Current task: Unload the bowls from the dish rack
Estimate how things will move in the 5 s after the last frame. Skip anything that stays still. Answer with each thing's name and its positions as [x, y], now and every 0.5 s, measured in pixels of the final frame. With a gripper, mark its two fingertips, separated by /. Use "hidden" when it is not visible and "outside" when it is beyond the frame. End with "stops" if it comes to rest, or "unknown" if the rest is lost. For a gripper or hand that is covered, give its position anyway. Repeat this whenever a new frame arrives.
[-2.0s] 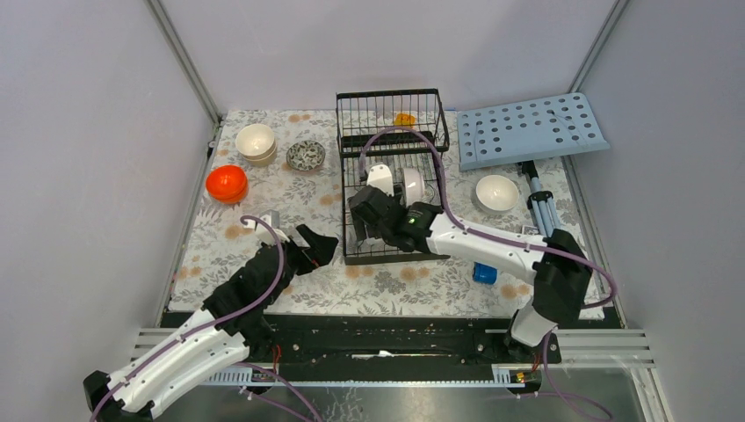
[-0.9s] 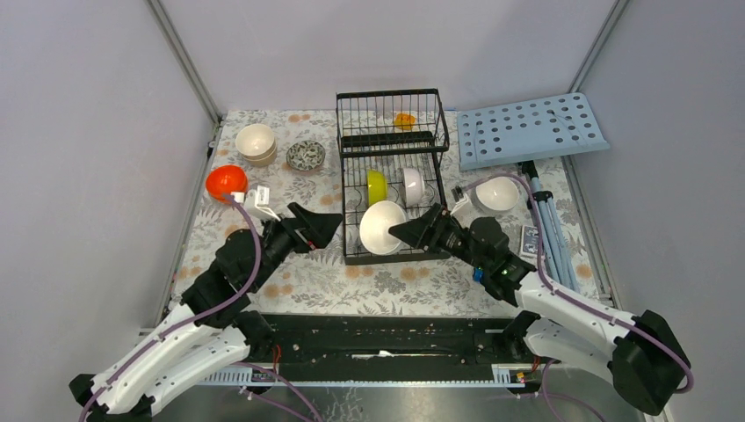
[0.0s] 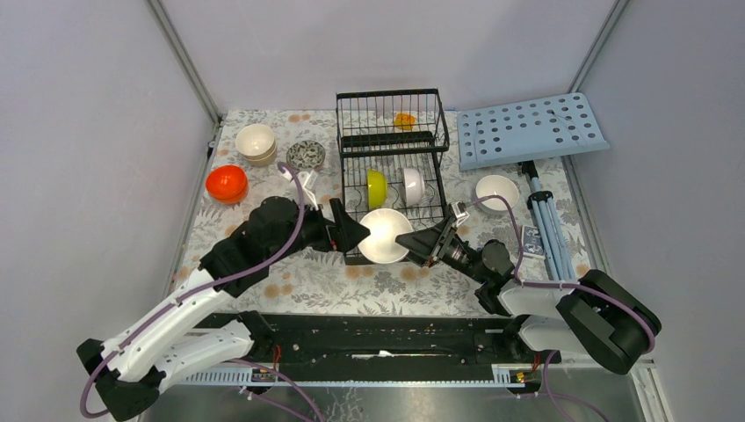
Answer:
robot's left gripper: [343, 227]/[369, 230] [353, 229]/[369, 231] [352, 229]/[364, 231] [358, 233]/[362, 234] [361, 234]/[362, 234] [360, 233]/[361, 233] stops
robot's right gripper: [396, 236]/[392, 242] [395, 237]/[392, 244] [394, 238]/[391, 244] [394, 239]/[391, 246] [393, 240]/[390, 247] [392, 240]/[389, 247] [392, 240]/[389, 246] [387, 240]/[403, 239] [398, 234]/[423, 230] [400, 229]/[419, 221] [402, 226]/[413, 221]

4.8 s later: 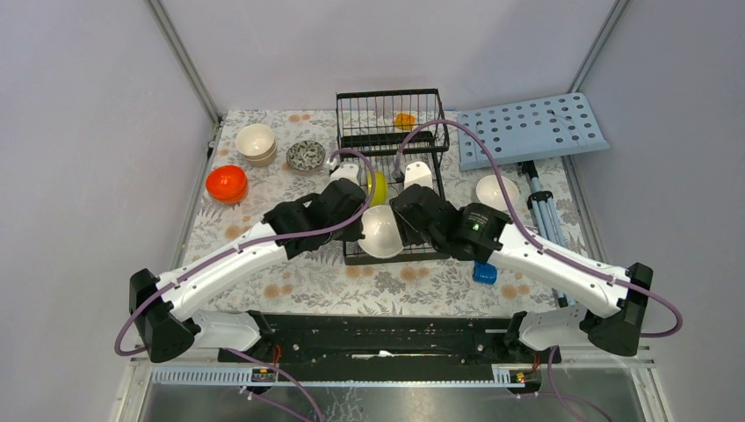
large white bowl: [381, 232] [381, 235] [380, 236] [381, 236] [406, 219] [431, 203] [458, 188] [491, 179] [507, 176] [502, 183] [498, 185]
robot's left gripper: [360, 226]/[361, 226] [359, 230]/[359, 230] [359, 230]/[360, 230] [359, 232]/[359, 232] [355, 228]/[373, 228] [347, 223]/[380, 224] [320, 224]/[349, 220] [322, 241]/[349, 235] [325, 246]/[351, 240] stops
robot's right gripper: [402, 227]/[418, 220] [401, 225]/[410, 222] [400, 226]/[405, 224] [403, 225]/[403, 225] [404, 227]/[404, 227] [411, 222]/[411, 222] [509, 190]/[509, 190] [527, 191]/[527, 191] [524, 194]/[524, 194] [519, 198]/[519, 198] [513, 200]/[515, 201]

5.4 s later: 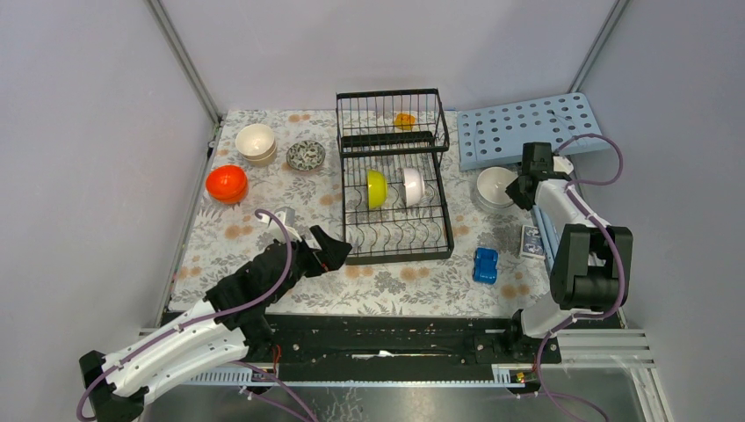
robot's right gripper: [513, 197]/[516, 201] [509, 192]/[518, 202] [514, 167]/[536, 190] [427, 206]/[456, 210] [406, 209]/[438, 204] [407, 195]/[438, 190] [403, 192]/[431, 187] [404, 188]/[424, 184] [404, 188]/[424, 184] [408, 187]/[428, 184] [409, 187]/[430, 183]

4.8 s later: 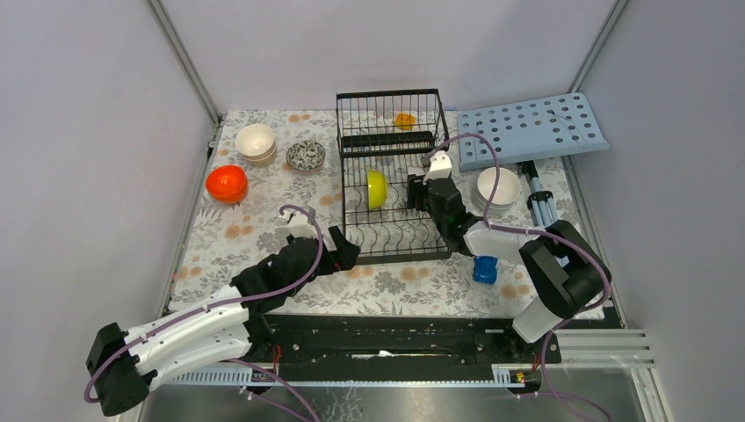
small white bowl: [418, 187] [424, 192] [413, 219] [392, 248] [389, 249] [388, 249] stops
robot's left gripper: [329, 252]/[358, 248] [329, 252]/[358, 247] [327, 240]/[355, 236] [323, 233]/[348, 239] [348, 240]/[373, 253] [352, 233]/[372, 241] [354, 236]/[370, 242] [359, 241]/[369, 245] [366, 245]/[370, 246] stops
robot's right gripper: [409, 187]/[429, 183] [415, 191]/[437, 187] [414, 219]/[431, 215] [403, 247]/[410, 246] [403, 247]/[403, 244] [402, 247]/[402, 246] stops

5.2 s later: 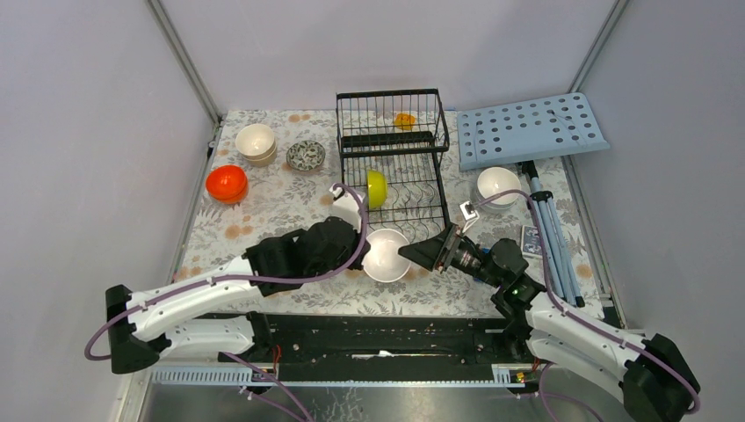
small white bowl: [385, 255] [371, 252] [340, 243] [312, 228] [295, 213] [287, 209] stops
robot's left gripper: [369, 245]/[369, 245] [361, 240]/[361, 240] [317, 238]/[317, 238] [278, 222]/[278, 222] [277, 223]/[277, 223] [273, 224]/[273, 224] [272, 229]/[273, 227] [268, 230]/[280, 207] [263, 216]/[285, 197] [275, 218]/[297, 205] [279, 219]/[302, 207]
robot's right gripper: [399, 249]/[404, 248] [398, 249]/[414, 243] [423, 256]/[439, 238] [417, 267]/[437, 257] [417, 265]/[440, 262] [417, 266]/[441, 265] [417, 266]/[440, 264] [416, 263]/[440, 260] [400, 228]/[430, 223] [374, 207]/[405, 201] [363, 198]/[393, 191]

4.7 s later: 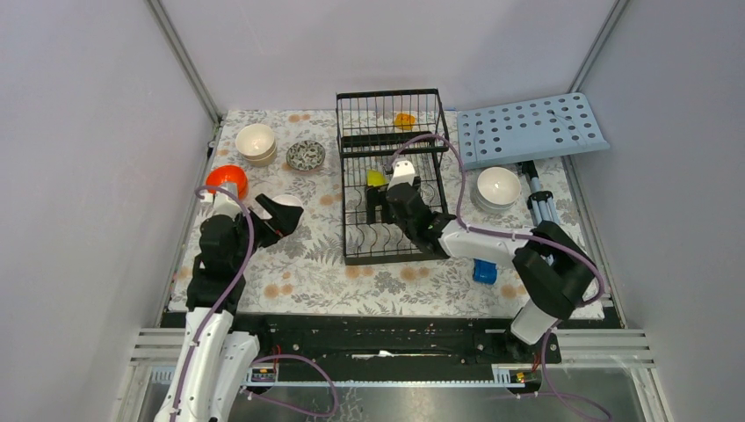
yellow-green bowl: [376, 189] [376, 189] [376, 189] [376, 189] [376, 189] [381, 188] [387, 190] [397, 210] [391, 232] [380, 242] [380, 247]
robot's left gripper: [278, 219]/[301, 207] [280, 220]/[303, 209] [281, 220]/[304, 209] [282, 220]/[304, 209] [282, 220]/[305, 209] [282, 220]/[305, 209] [282, 220]/[305, 209] [291, 223]/[310, 209] [309, 219]/[324, 215] [346, 239]/[368, 246] [348, 238]/[367, 243]
robot's right gripper: [368, 205]/[398, 198] [361, 196]/[391, 190] [362, 196]/[389, 191] [365, 194]/[386, 190] [366, 194]/[386, 190] [370, 195]/[390, 190] [377, 191]/[398, 187] [393, 216]/[411, 211] [392, 243]/[402, 240] [386, 246]/[388, 249] [389, 249]/[389, 252]

